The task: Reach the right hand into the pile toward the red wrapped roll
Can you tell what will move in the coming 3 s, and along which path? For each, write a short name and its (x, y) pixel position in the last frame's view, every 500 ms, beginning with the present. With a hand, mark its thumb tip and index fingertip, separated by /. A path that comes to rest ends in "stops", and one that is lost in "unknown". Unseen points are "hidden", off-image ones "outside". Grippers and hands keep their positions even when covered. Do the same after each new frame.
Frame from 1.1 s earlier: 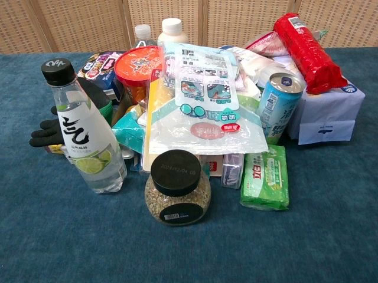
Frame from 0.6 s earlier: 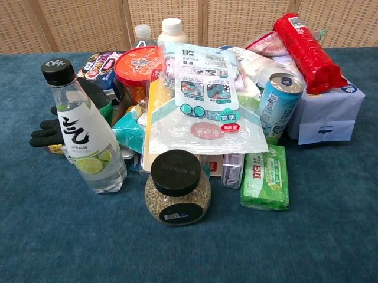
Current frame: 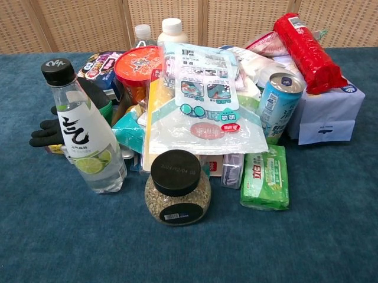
right robot hand: outside (335, 43)/(347, 0) (298, 49)/(296, 1) (285, 54)/(284, 3) (295, 60)/(298, 9) (300, 62)/(303, 19) (295, 56)/(291, 18)

